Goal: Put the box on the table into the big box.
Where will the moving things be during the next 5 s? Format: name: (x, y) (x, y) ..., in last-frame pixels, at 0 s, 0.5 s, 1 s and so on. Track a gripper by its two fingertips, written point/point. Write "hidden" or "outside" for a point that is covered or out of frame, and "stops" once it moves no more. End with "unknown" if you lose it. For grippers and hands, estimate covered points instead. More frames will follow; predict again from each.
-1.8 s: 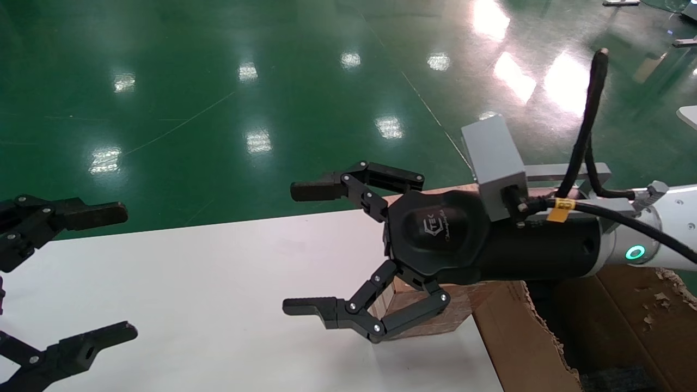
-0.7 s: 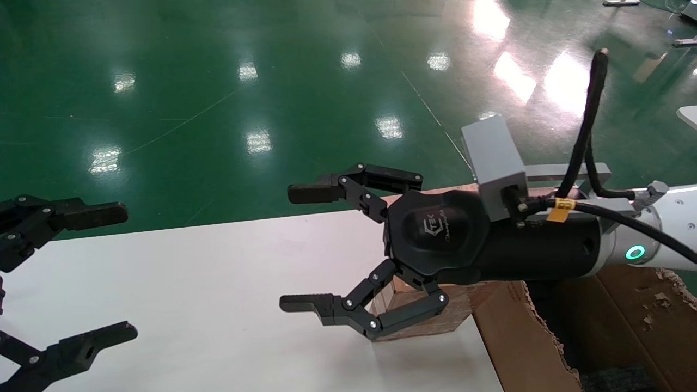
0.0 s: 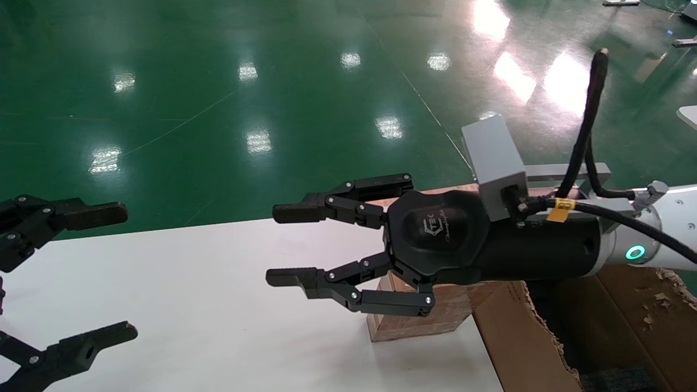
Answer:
robot's left gripper: (58, 326)/(54, 221) (59, 324)/(56, 222) (69, 311)/(65, 228) (81, 285)/(79, 245) (84, 269)/(83, 259) (84, 266)/(84, 261) (84, 266)/(84, 261) (84, 266)/(84, 261) (84, 267)/(83, 260) (82, 280)/(80, 249) (72, 305)/(68, 231)
robot's right gripper: (273, 282)/(276, 226) (296, 302)/(298, 255) (364, 297)/(363, 244) (393, 288)/(392, 233) (407, 292)/(405, 237) (437, 303)/(432, 250) (442, 298)/(438, 248) (446, 308)/(440, 259) (447, 309)/(442, 260) (445, 307)/(440, 263) (440, 300)/(437, 271)

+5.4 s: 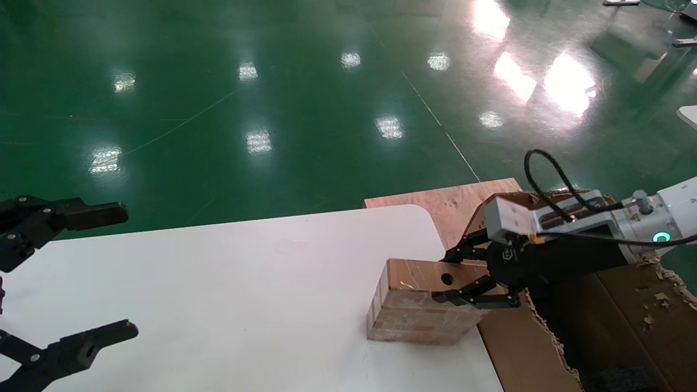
small brown cardboard box: (430, 302) (471, 161) (524, 165) (580, 205) (637, 245) (649, 260) (651, 270) (640, 277) (634, 286) (632, 286) (638, 288)
robot's right gripper: (435, 283)/(434, 263) (478, 163)/(484, 148) (656, 116)/(672, 105) outside (689, 222)/outside (694, 247)/outside (688, 250)/outside (668, 260)/(685, 259) (658, 275)/(675, 274) (645, 274)/(657, 273) (656, 267)/(669, 266)

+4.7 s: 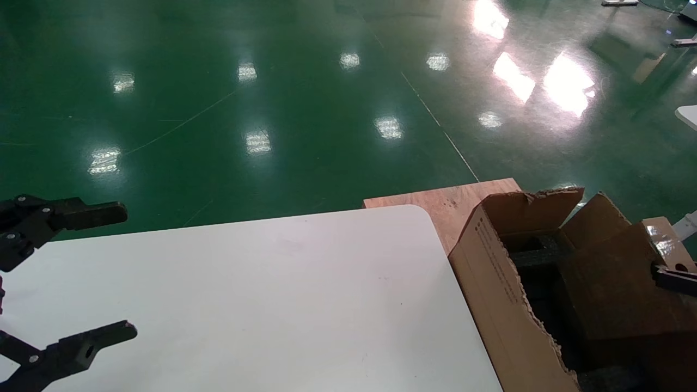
small brown cardboard box: (632, 283) (643, 291) (648, 298) (647, 304) (640, 305) (623, 301) (601, 316) (586, 332) stops
robot's right gripper: (647, 268)/(659, 267) (664, 272)/(677, 271) (675, 283)/(689, 282) (677, 293)/(691, 292) (675, 294)/(688, 293) (674, 295)/(690, 293) (670, 297)/outside (639, 274)/(678, 265) (539, 219)/(570, 194) (482, 204)/(510, 172) (475, 203)/(501, 169)

